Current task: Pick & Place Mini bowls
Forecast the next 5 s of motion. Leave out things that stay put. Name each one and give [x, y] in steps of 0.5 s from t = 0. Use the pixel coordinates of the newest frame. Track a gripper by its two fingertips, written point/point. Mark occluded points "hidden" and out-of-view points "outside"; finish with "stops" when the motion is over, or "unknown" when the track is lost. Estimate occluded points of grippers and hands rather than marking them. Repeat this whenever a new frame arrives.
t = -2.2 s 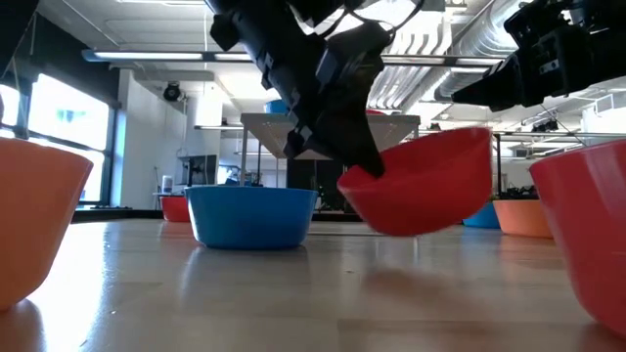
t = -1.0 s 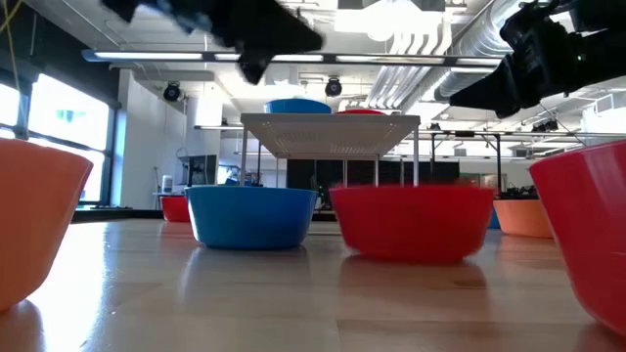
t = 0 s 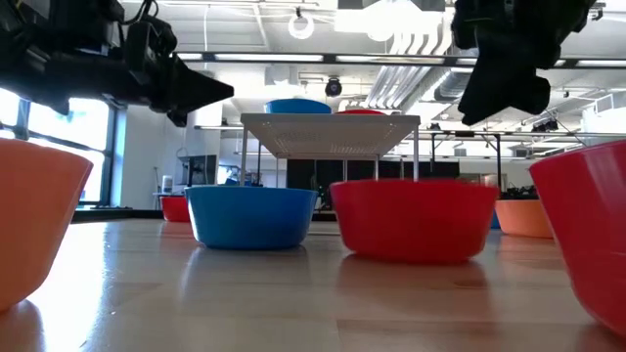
red mini bowl: [414, 219] [415, 221] [415, 222] [405, 198] [383, 93] [361, 47] [359, 89] [358, 102] stops
robot's right gripper: [460, 114]/[464, 125] [503, 128]/[466, 138] [512, 223]/[477, 215] [459, 214]/[457, 213] [402, 32]/[402, 32] [362, 25]/[362, 25] [354, 81]/[354, 81] [355, 91]/[355, 91] stops

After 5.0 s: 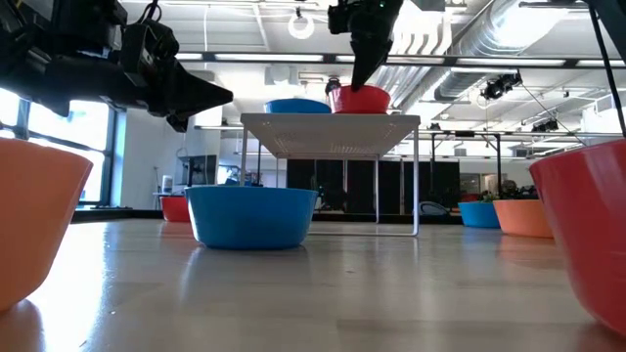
red mini bowl: [359, 105] [359, 106] [361, 116] stops
orange mini bowl: [532, 218] [532, 218] [532, 218] [532, 218] [532, 218] [532, 218] [532, 218] [532, 218] [532, 218] [530, 214] [526, 203]
robot's right gripper: [353, 91]/[353, 91] [352, 89]/[353, 91] [350, 91]/[350, 91] [356, 80]/[356, 81] [351, 42]/[351, 42] [342, 44]/[342, 44] [436, 55]/[436, 55] [548, 107]/[551, 108] [563, 184]/[559, 180] [545, 215]/[544, 211] [535, 210]/[535, 210]

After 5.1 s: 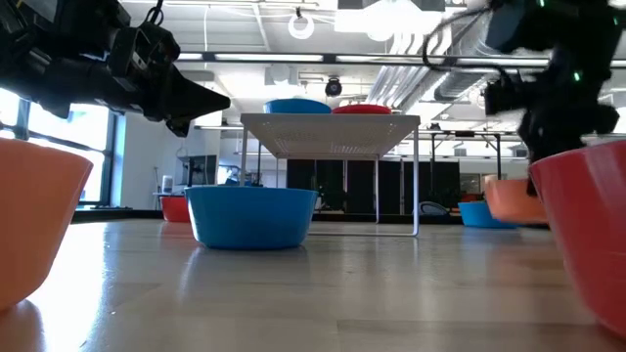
orange mini bowl: [525, 200] [468, 67] [355, 55] [317, 94] hidden hidden hidden hidden hidden hidden hidden
robot's left gripper: [228, 102]/[228, 102] [228, 102]/[228, 102] [228, 102]/[228, 102] [228, 104]/[228, 104] [228, 105]/[228, 105] [228, 106]/[228, 106] [228, 106]/[228, 106] [227, 107]/[227, 107] [227, 108]/[227, 108] [225, 116]/[225, 116] [196, 108]/[195, 107]
robot's right gripper: [528, 194]/[528, 194] [456, 51]/[456, 51] [348, 48]/[348, 48] [314, 93]/[314, 93] [311, 110]/[311, 110] [311, 111]/[311, 111] [310, 111]/[310, 110] [323, 88]/[323, 88] [364, 69]/[364, 69] [422, 73]/[422, 73] [435, 93]/[435, 93]

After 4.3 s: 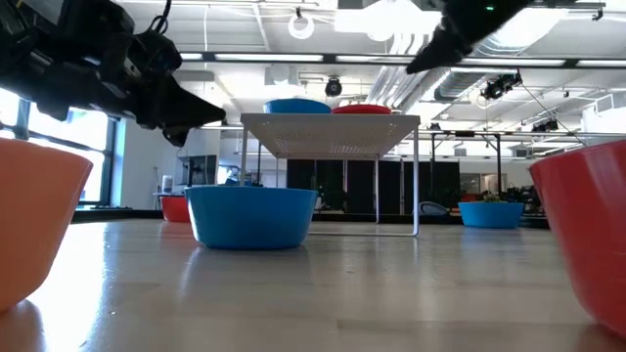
blue mini bowl: [251, 216] [251, 216] [251, 216] [251, 216] [218, 205] [234, 31] [280, 44] [285, 69] [290, 94] [293, 102] [293, 108]
robot's left gripper: [223, 114]/[223, 114] [206, 113]/[206, 113] [207, 139]/[194, 134] [215, 200]/[196, 202] [191, 220]/[190, 220] [231, 14]/[231, 14] [293, 36]/[293, 36] [299, 88]/[299, 88] [307, 102]/[307, 102] [299, 106]/[300, 104] [301, 79]/[303, 74]
robot's right gripper: [406, 72]/[406, 72] [432, 88]/[432, 88] [442, 90]/[442, 90] [443, 91]/[443, 91] [443, 92]/[443, 92] [443, 96]/[443, 96] [443, 97]/[443, 97] [444, 101]/[444, 102] stops

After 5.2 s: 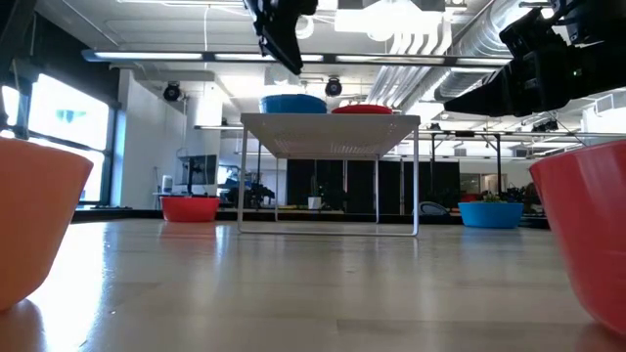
orange mini bowl: hidden hidden hidden hidden hidden hidden hidden hidden hidden [148, 197] [166, 206]
robot's left gripper: [299, 75]/[301, 70] [310, 83]/[310, 83] [305, 80]/[305, 80] [277, 63]/[277, 63] [230, 42]/[230, 42] [108, 89]/[108, 89] [52, 162]/[52, 162] [44, 187]/[53, 184] [77, 196]/[78, 196] [190, 178]/[190, 178] [178, 196]/[182, 194]

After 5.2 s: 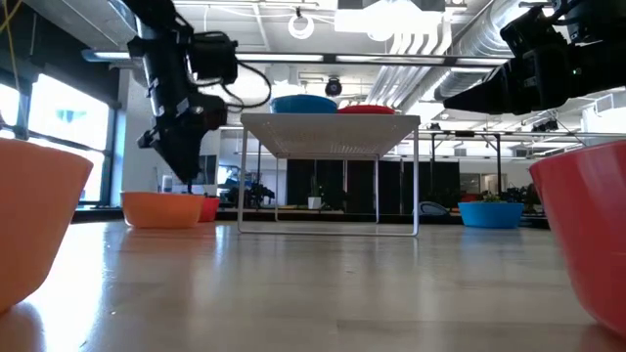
orange mini bowl: [162, 209] [162, 210] [161, 210] [163, 207] [164, 201] [167, 202] [172, 209] [166, 210] [193, 148] [237, 102] [274, 71]
robot's left gripper: [185, 182]/[192, 179] [169, 153]/[175, 152] [156, 172]/[163, 172] [159, 189]/[162, 190] [156, 201]/[157, 201] [159, 197]/[161, 197] [158, 198]/[160, 197] [157, 204]/[157, 204] [184, 149]/[185, 149] [219, 70]/[219, 70] [268, 82]/[268, 82]

